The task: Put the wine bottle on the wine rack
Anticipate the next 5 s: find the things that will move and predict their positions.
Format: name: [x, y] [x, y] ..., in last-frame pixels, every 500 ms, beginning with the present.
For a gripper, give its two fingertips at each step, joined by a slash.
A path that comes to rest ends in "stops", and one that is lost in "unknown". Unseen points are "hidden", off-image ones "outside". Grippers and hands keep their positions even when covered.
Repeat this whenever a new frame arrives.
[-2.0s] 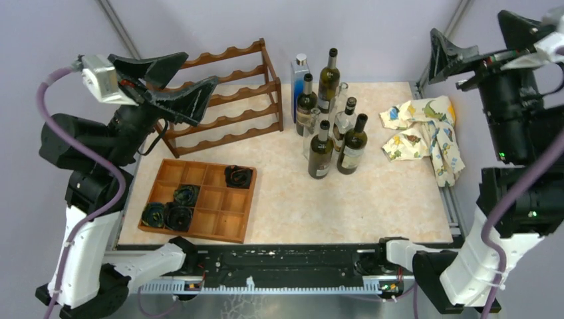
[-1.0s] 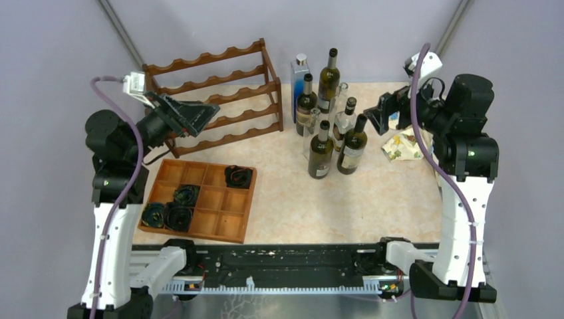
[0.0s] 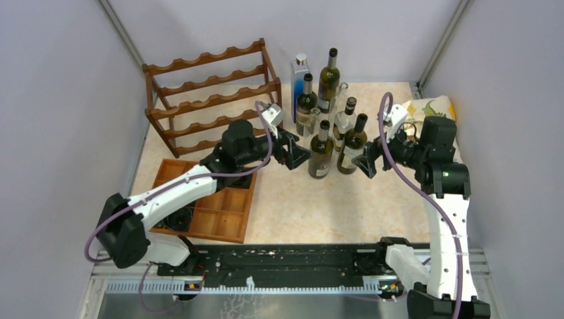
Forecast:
dark green wine bottle: [321, 153] [321, 153] [322, 155] [325, 158] [314, 174] [304, 195] [304, 188] [306, 182] [307, 180] stops
robot's left gripper: [300, 139]/[314, 153] [310, 135]/[322, 147] [324, 130]/[332, 141] [331, 134]/[335, 139] [322, 148]/[325, 154] [302, 167]/[305, 172] [295, 156]/[298, 160] [297, 148]/[300, 151] [299, 145]/[302, 149] stops
robot's right gripper: [353, 159]/[374, 140] [352, 164]/[374, 147] [351, 162]/[372, 145] [351, 162]/[372, 145] [346, 172]/[363, 151] [329, 203]/[334, 175] [310, 208]/[318, 184] [304, 201]/[314, 179] [301, 202]/[309, 178] stops

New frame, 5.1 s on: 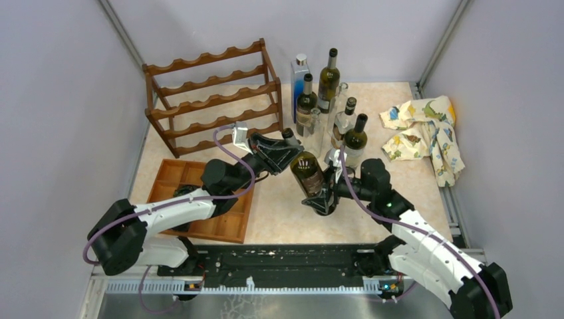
dark green wine bottle: [309, 177] [316, 181] [321, 187] [324, 206] [327, 223] [324, 220] [321, 218] [320, 218] [319, 218] [319, 219] [315, 221]
robot's left gripper: [301, 142]/[303, 146] [294, 139]/[301, 151] [268, 139]/[283, 147] [270, 157]/[279, 156] [294, 205]/[303, 201] [294, 223]/[301, 218] [296, 232]/[303, 229] [297, 236]/[303, 235] [298, 238]/[303, 238] [297, 241]/[301, 240] [296, 243]/[298, 242]
robot's right gripper: [302, 199]/[309, 182] [308, 201]/[316, 183] [318, 208]/[325, 189] [335, 220]/[335, 196] [344, 228]/[336, 207] [344, 226]/[335, 205] [342, 219]/[333, 198] stops

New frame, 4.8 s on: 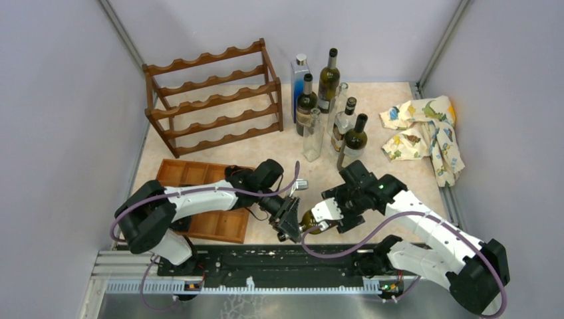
dark green wine bottle: [319, 219] [311, 220] [304, 212] [285, 182] [270, 159] [271, 156] [275, 156] [284, 176] [292, 196] [299, 204] [302, 207]
robot's left gripper: [298, 241]/[301, 241] [285, 252]/[288, 251] [282, 242]/[285, 241] [272, 212]/[276, 209] [265, 189]/[269, 186] [263, 174]/[268, 171] [261, 170]/[266, 167] [264, 189]/[269, 187] [273, 208]/[277, 207] [279, 213]/[282, 212] [277, 225]/[282, 222]
robot's right gripper: [343, 220]/[333, 200] [335, 221]/[325, 194] [314, 198]/[313, 166] [316, 155]/[324, 125] [324, 131]/[337, 104] [327, 128]/[339, 101] [325, 135]/[335, 109] [311, 197]/[308, 165] [304, 212]/[301, 184] [306, 217]/[302, 194] [310, 216]/[305, 195]

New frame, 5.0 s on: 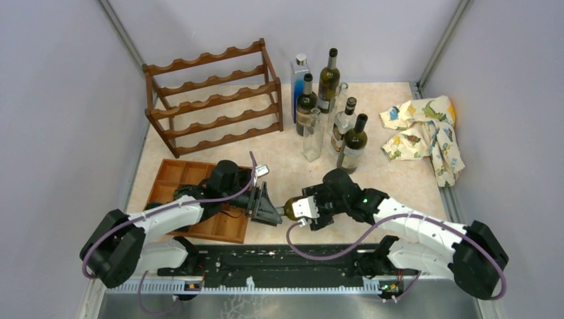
dark green wine bottle: [302, 206] [302, 219] [298, 213] [298, 213] [298, 213] [297, 213] [295, 212] [291, 208] [281, 191] [269, 168] [262, 155]
robot's left gripper: [277, 224]/[282, 221] [282, 230]/[286, 227] [278, 234]/[285, 232] [278, 235]/[283, 234] [278, 236]/[284, 235] [281, 236]/[283, 236] [272, 241]/[275, 240] [268, 229]/[271, 227] [266, 217]/[268, 214] [263, 199]/[266, 196] [262, 185]/[265, 182]
robot's right gripper: [310, 216]/[305, 196] [312, 226]/[302, 207] [310, 219]/[300, 200] [311, 220]/[301, 201] [311, 222]/[301, 202] [311, 222]/[301, 203] [306, 220]/[294, 194] [295, 189]/[291, 156] [296, 169]/[300, 137] [302, 153]/[311, 122] [305, 149]/[315, 118]

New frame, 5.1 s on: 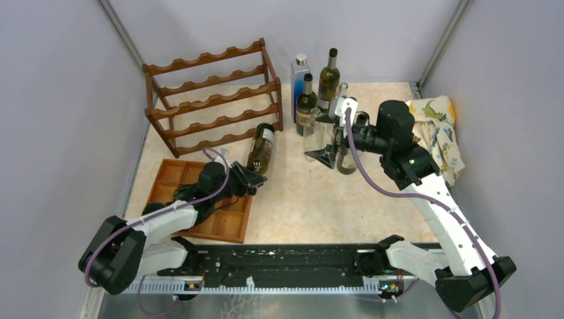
dark green wine bottle: [260, 152] [261, 144] [261, 137] [260, 128] [260, 120] [259, 112] [258, 108] [258, 105] stops
robot's left gripper: [262, 181]/[266, 178] [265, 171]/[268, 167] [268, 161]/[271, 157] [271, 154]/[274, 150] [271, 145]/[275, 142] [270, 139]/[274, 135] [269, 133]/[273, 130] [268, 130]/[272, 126] [268, 127]/[272, 124] [265, 127]/[275, 118] [264, 132]/[274, 122]

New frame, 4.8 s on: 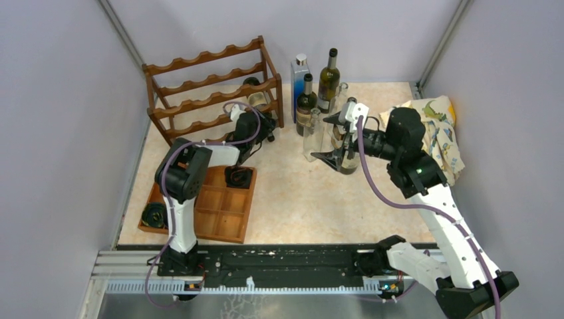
wooden compartment tray: [198, 200] [198, 200] [198, 200] [198, 200] [198, 200] [198, 200] [198, 200] [198, 200] [200, 202] [202, 207] [205, 211]
robot's left gripper: [264, 130]/[274, 120] [264, 137]/[275, 127] [264, 141]/[272, 133] [265, 138]/[269, 135] [261, 139]/[272, 130] [261, 154]/[275, 146] [251, 152]/[267, 153] [223, 177]/[236, 175] [230, 186]/[231, 186] [223, 194]/[235, 183] [233, 170]/[248, 163]
robot's right gripper: [311, 151]/[323, 120] [312, 153]/[323, 121] [312, 154]/[323, 123] [312, 154]/[324, 123] [313, 155]/[324, 123] [313, 158]/[323, 126] [315, 168]/[322, 136] [314, 174]/[320, 141] [314, 174]/[321, 141] [314, 175]/[321, 143] [316, 157]/[327, 125]

